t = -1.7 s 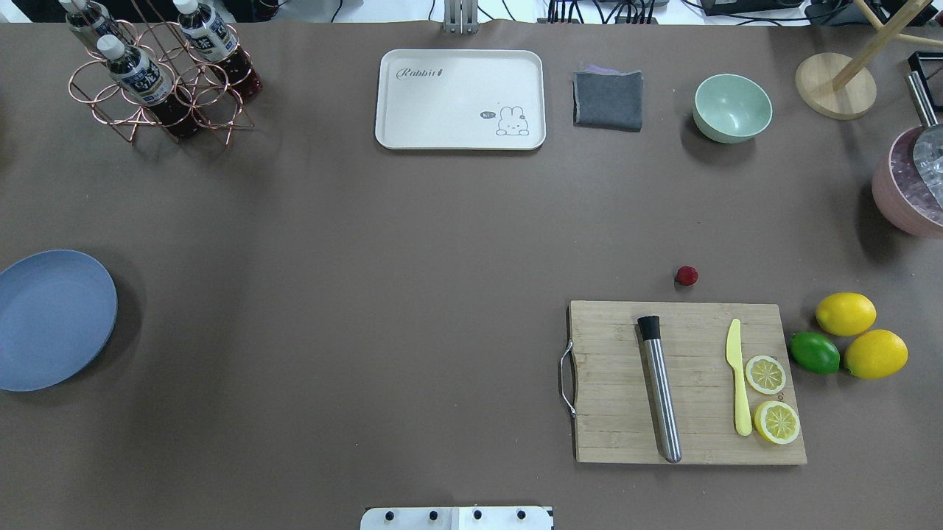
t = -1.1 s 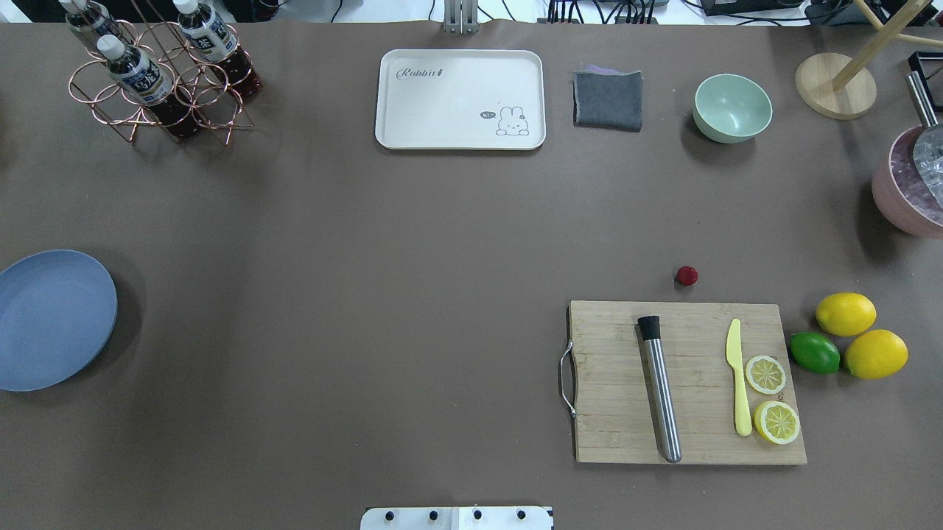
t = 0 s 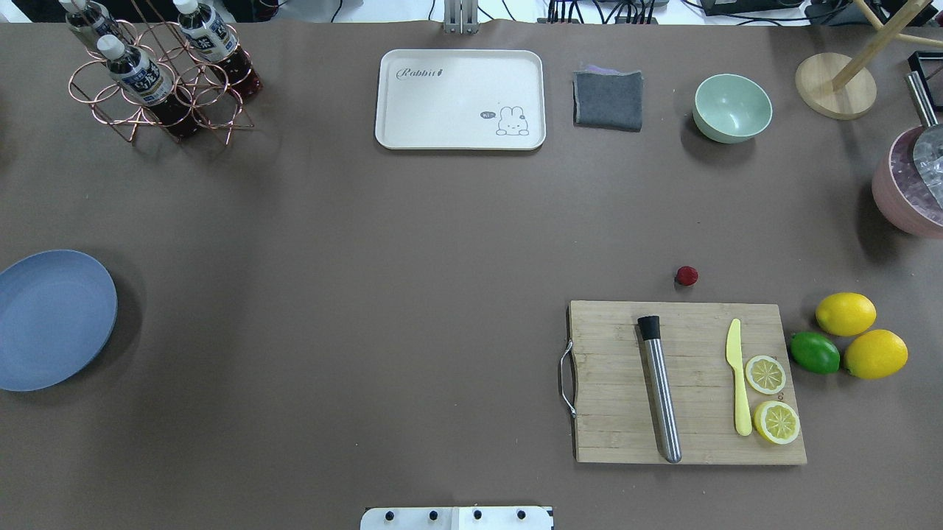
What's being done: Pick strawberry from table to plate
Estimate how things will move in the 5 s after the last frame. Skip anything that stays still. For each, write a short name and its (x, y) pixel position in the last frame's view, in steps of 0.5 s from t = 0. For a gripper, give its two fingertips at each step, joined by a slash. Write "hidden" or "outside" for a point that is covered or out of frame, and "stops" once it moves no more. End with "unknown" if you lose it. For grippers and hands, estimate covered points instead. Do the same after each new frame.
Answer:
blue round plate: (43, 321) (43, 321) (43, 321) (43, 321) (43, 321) (43, 321) (44, 320) (76, 298) (117, 280) (216, 223) (320, 240)
robot's left gripper: outside outside outside outside outside outside/(9, 269) outside/(23, 283) (20, 284)/(27, 285) (57, 274)/(59, 273) (157, 231)/(159, 230) (260, 249)/(262, 248)
robot's right gripper: outside outside outside outside (903, 164)/outside (860, 170)/(918, 180) (842, 173)/(899, 183) (826, 172)/(883, 184) (813, 172)/(870, 183) (766, 177)/(823, 186) (696, 202)/(752, 209)

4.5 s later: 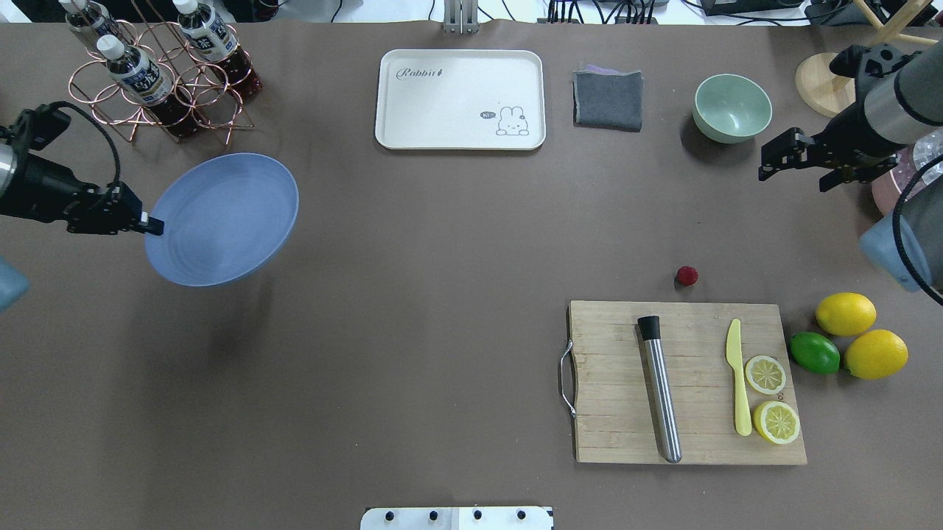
blue round plate: (222, 219) (327, 241) (416, 264) (438, 279) (453, 301) (453, 308) stops
small red strawberry: (687, 275) (687, 275) (687, 275) (687, 275) (687, 275) (683, 271) (685, 252) (635, 210) (573, 224) (510, 272) (479, 295)
robot's left gripper: (164, 231)/(166, 231) (266, 251)/(268, 250) (341, 283)/(344, 282) (367, 301)/(369, 300) (384, 315)/(388, 313) (371, 319)/(397, 307) (354, 318)/(402, 294) (299, 274)/(351, 265) (177, 189)/(229, 203) (91, 161)/(145, 173) (15, 159)/(68, 172)
robot's right gripper: (761, 178)/(818, 187) (693, 204)/(749, 211) (659, 238)/(713, 244) (650, 269)/(703, 271) (655, 275)/(708, 276) (666, 276)/(692, 277) (675, 248)/(694, 249) (630, 209)/(650, 212) (544, 234)/(565, 236) (492, 280)/(513, 282) (470, 296)/(489, 297)

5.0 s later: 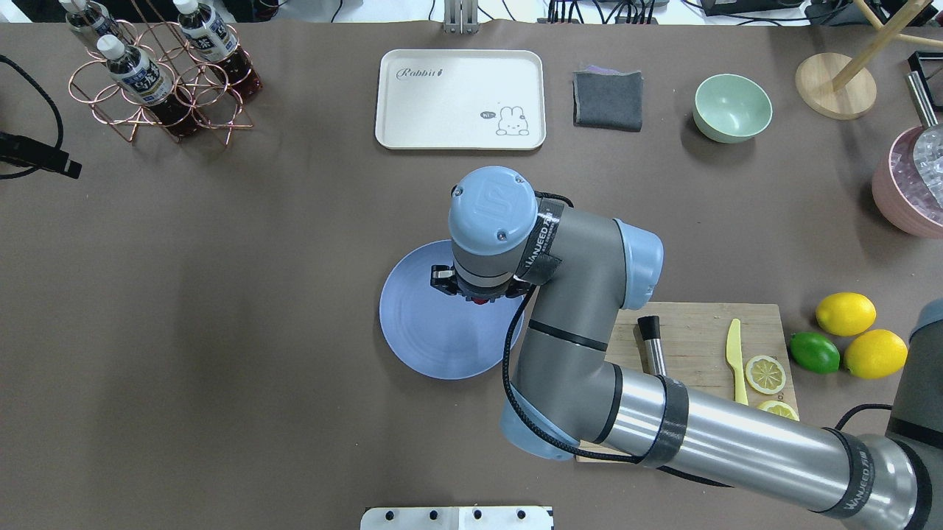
small red strawberry: (480, 294) (468, 299) (456, 303) stops
robot's left gripper: (23, 160)/(75, 172) outside/(12, 171) outside outside outside outside outside outside outside stops
robot's right gripper: (471, 295)/(491, 296) (451, 303)/(470, 304) (440, 305)/(472, 307) (458, 271)/(518, 276) (682, 205)/(744, 196) (912, 177)/outside outside outside stops

